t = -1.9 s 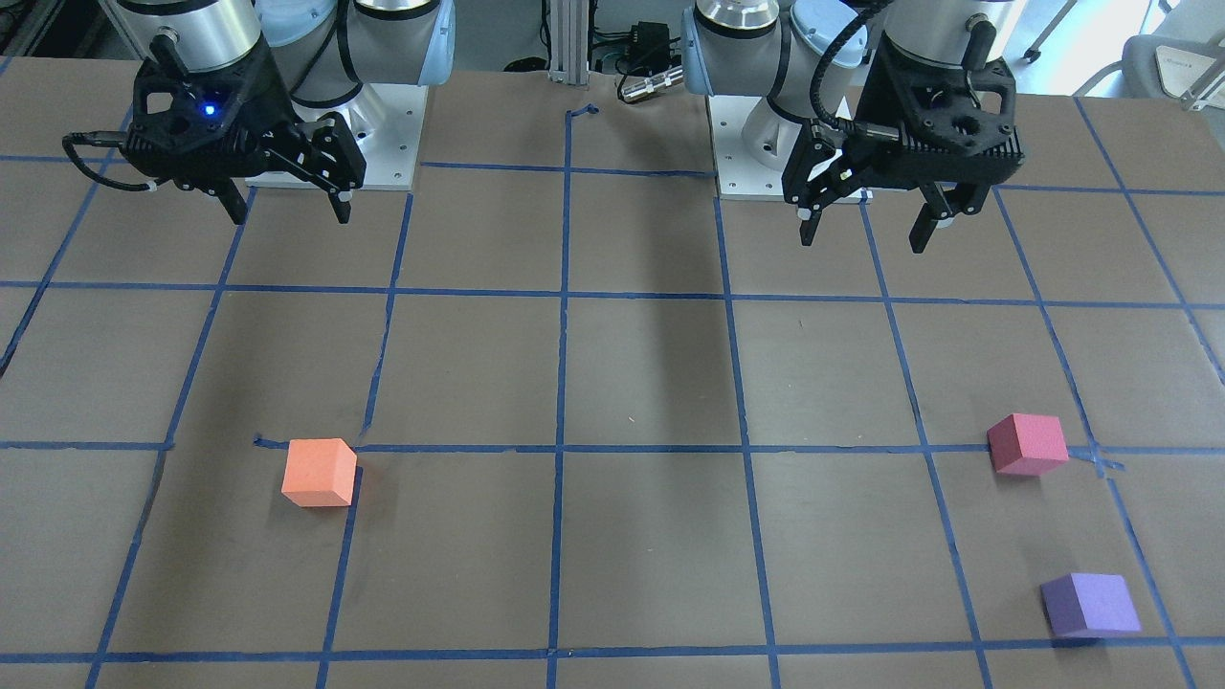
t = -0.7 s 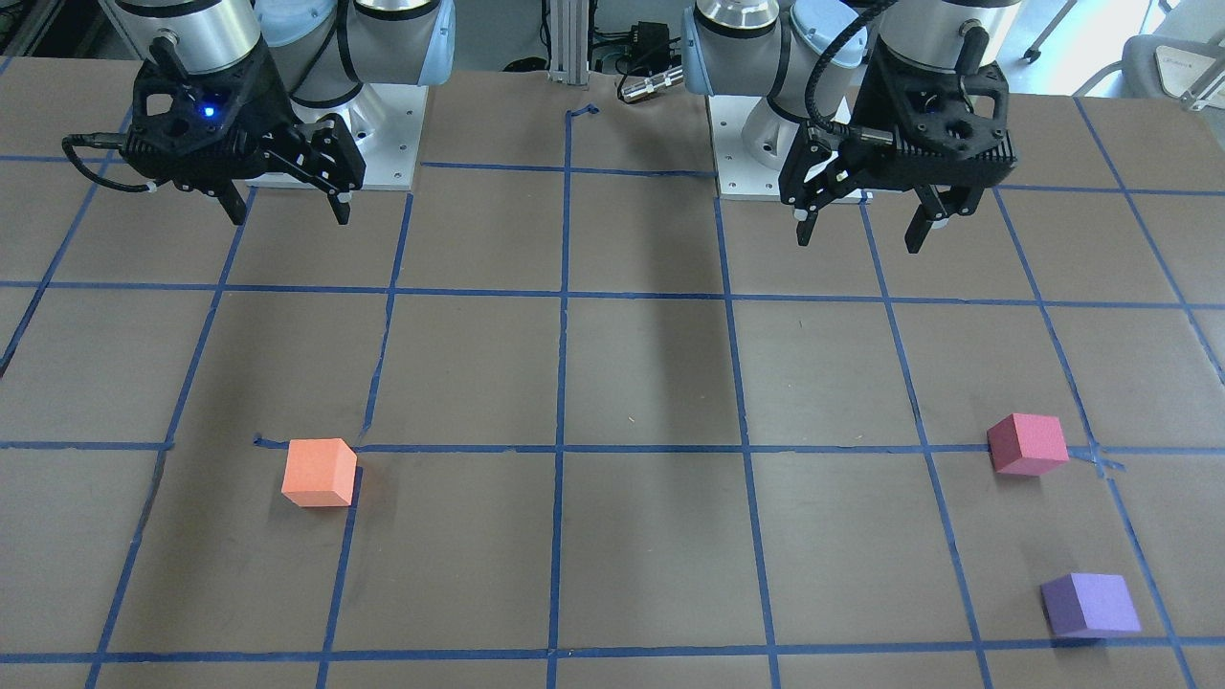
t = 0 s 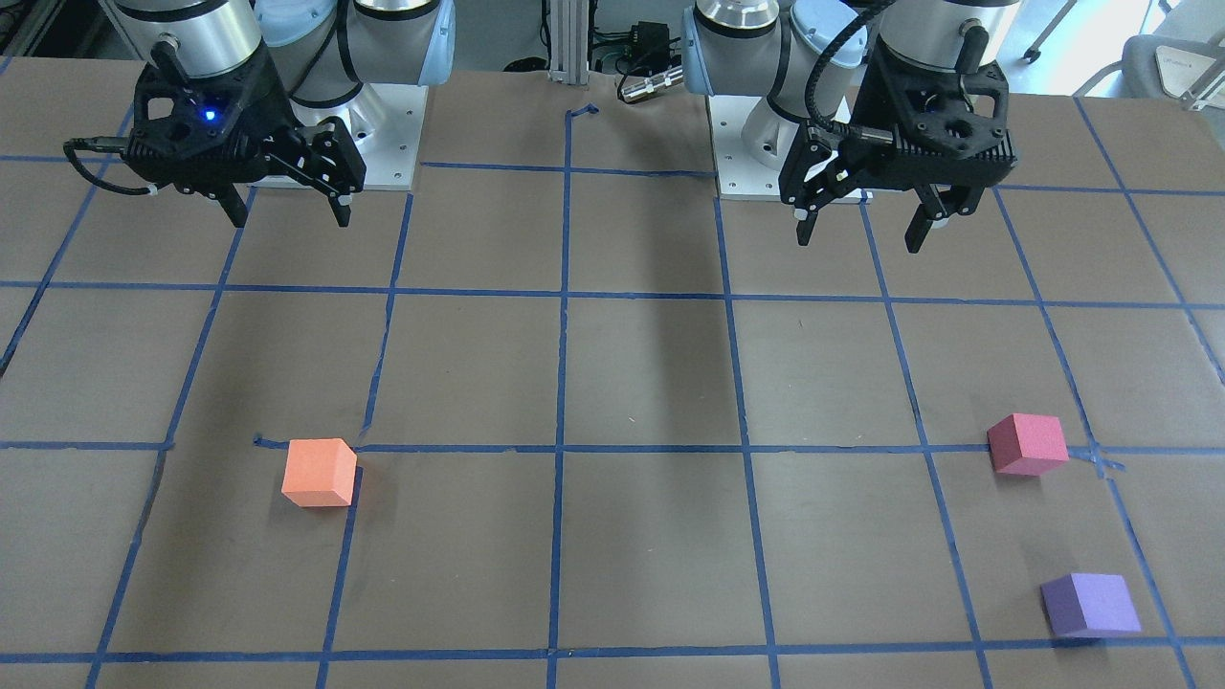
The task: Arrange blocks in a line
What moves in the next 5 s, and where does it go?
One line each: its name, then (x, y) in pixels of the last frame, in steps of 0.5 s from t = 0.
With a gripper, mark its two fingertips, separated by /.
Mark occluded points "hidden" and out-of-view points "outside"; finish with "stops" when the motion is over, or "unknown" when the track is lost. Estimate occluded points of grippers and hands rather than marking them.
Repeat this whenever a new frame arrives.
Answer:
orange block: (320, 473) (320, 473) (320, 473) (320, 473) (320, 473) (320, 473) (320, 473) (320, 473) (329, 473) (374, 475) (418, 476)
robot's right gripper: (343, 223)/(248, 223) (342, 235)/(248, 234) (344, 285)/(252, 286) (345, 373)/(253, 382) (326, 455)/(238, 473) (329, 479)/(246, 491) (338, 485)/(259, 492) (343, 483)/(266, 490) (346, 481)/(273, 488) (338, 489)/(292, 491) (412, 489)/(364, 488)

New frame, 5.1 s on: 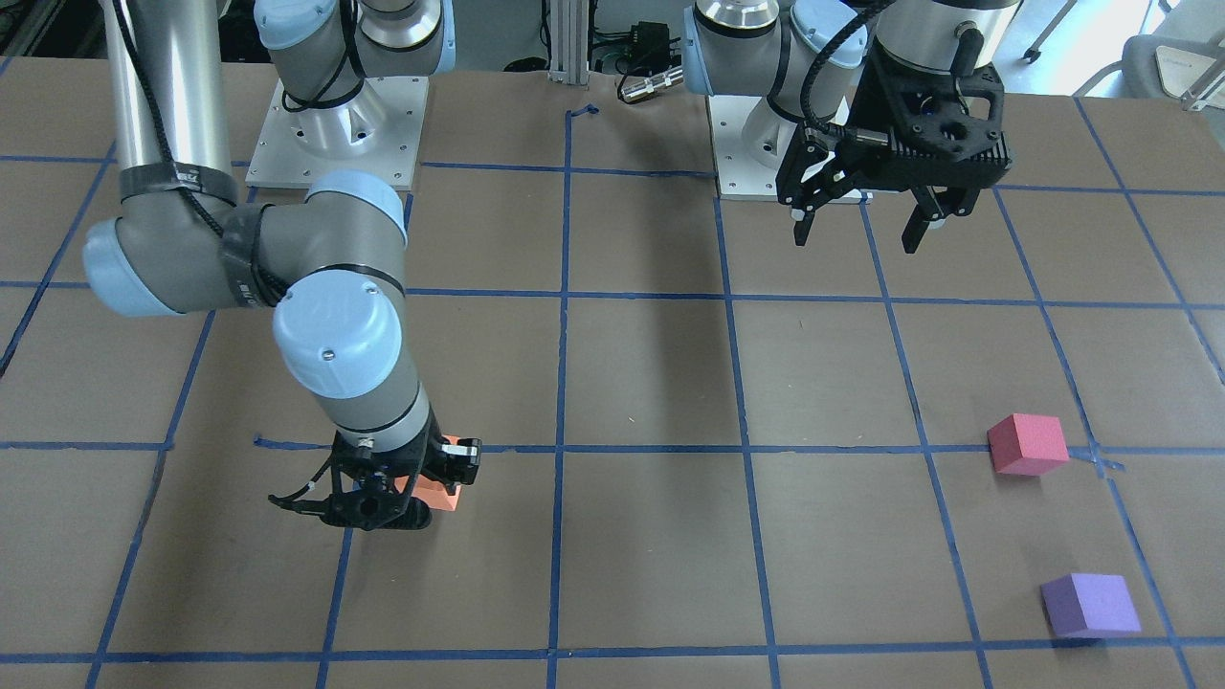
orange block: (431, 477) (504, 479) (578, 481) (614, 482) (614, 482) (614, 482) (614, 482) (614, 482) (614, 482) hidden hidden
robot's left gripper: (901, 247)/(803, 241) (901, 248)/(802, 241) (902, 247)/(803, 240) (919, 243)/(819, 237) (928, 246)/(828, 240) (903, 273)/(806, 266) (793, 362)/(701, 359) (673, 451)/(591, 451) (665, 479)/(590, 481) (661, 502)/(589, 505) (649, 529)/(591, 530)
robot's right gripper: (445, 487)/(397, 486) (560, 489)/(516, 490) (618, 483)/(577, 487) (630, 487)/(590, 492) (647, 485)/(580, 493) (596, 432)/(513, 439) (464, 352)/(371, 355) (394, 302)/(300, 302) (381, 298)/(286, 298) (379, 287)/(282, 294) (373, 271)/(274, 270)

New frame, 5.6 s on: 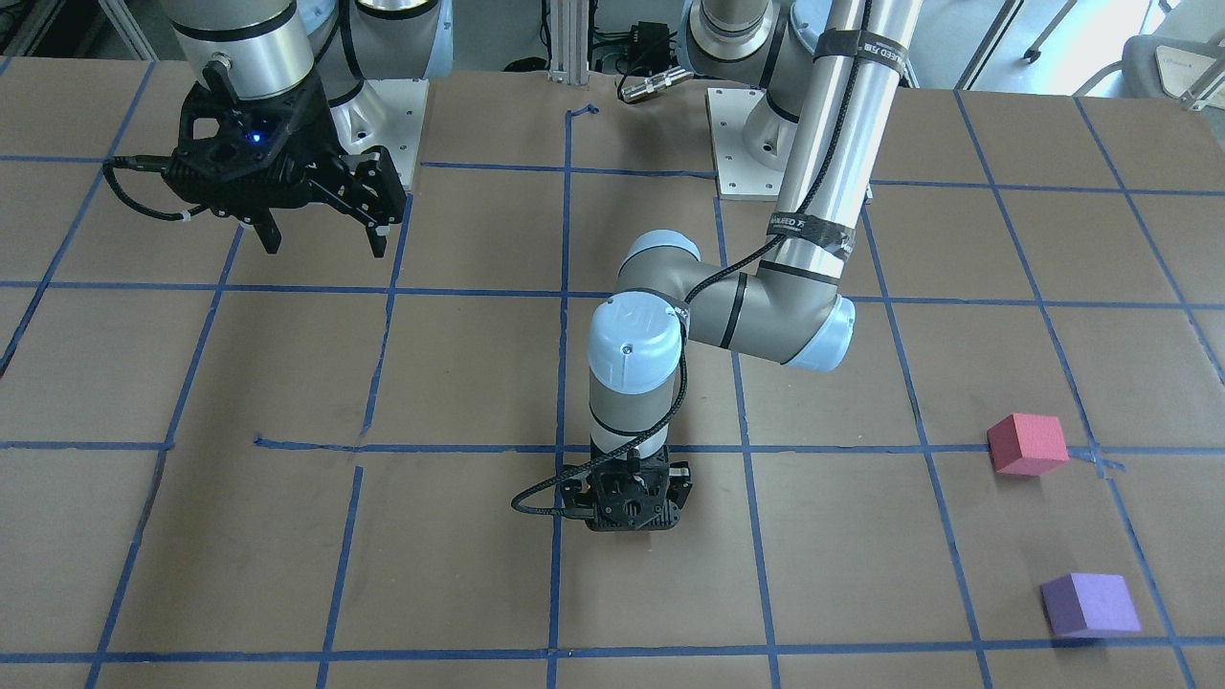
orange block: hidden hidden hidden (624, 484) (723, 481) (871, 476) (978, 473) (1035, 474) (1077, 477) (1066, 486) (1061, 490)
robot's left gripper: (645, 522)/(598, 523) (657, 518)/(584, 521) (646, 503)/(577, 507) (636, 502)/(590, 505) (693, 511)/(649, 517) (859, 506)/(817, 519) (1022, 484)/(988, 498) (1085, 479)/(1053, 492) (1087, 494)/(1056, 507) (1074, 502)/(1043, 514) (1067, 507)/(1036, 518)

